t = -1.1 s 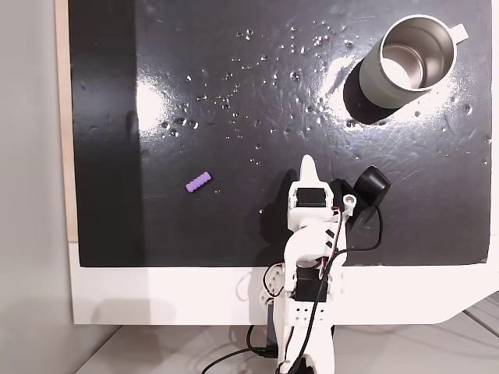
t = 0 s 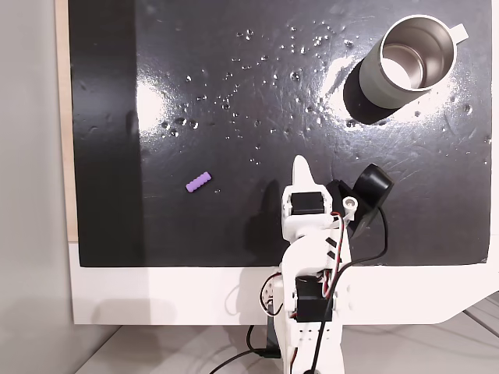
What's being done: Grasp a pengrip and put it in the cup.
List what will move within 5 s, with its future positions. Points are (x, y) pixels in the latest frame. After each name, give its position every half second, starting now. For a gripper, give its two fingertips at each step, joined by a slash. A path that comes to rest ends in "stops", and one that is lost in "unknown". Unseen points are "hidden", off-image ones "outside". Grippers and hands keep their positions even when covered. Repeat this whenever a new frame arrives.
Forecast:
gripper: (303, 157)/(303, 157) (273, 132)/(273, 132) (227, 139)/(227, 139) (203, 161)/(203, 160) (203, 177)/(190, 151) (201, 186)/(188, 165) (207, 185)/(196, 170) (208, 183)/(200, 172) (208, 182)/(208, 182) (217, 165)/(217, 164) (243, 165)/(242, 164)

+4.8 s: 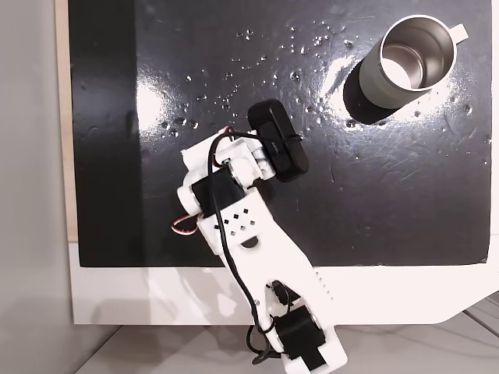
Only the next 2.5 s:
purple pen grip: hidden hidden (394, 115) (414, 85) (456, 41) (453, 39)
gripper: (223, 161)/(222, 161) (296, 156)/(296, 155) (383, 133)/(383, 132) (418, 91)/(418, 90) (463, 45)/(463, 44) (462, 42)/(467, 32)

